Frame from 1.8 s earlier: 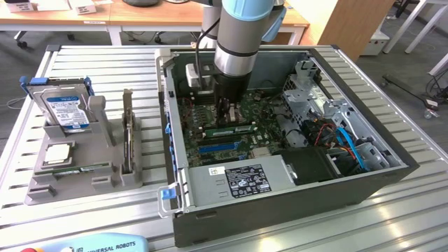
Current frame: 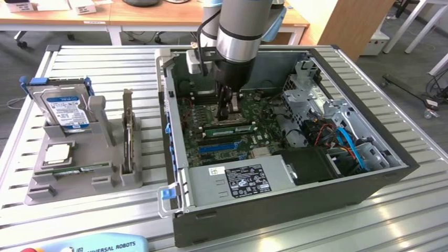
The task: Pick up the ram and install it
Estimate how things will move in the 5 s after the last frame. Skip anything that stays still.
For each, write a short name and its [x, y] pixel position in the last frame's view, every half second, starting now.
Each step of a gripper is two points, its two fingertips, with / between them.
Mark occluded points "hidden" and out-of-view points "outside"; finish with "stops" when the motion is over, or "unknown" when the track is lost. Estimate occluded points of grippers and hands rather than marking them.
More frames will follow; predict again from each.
gripper: [222, 118]/[222, 118] [222, 118]/[222, 118] [224, 118]/[224, 118] [230, 117]/[230, 117] [236, 117]/[236, 117] stops

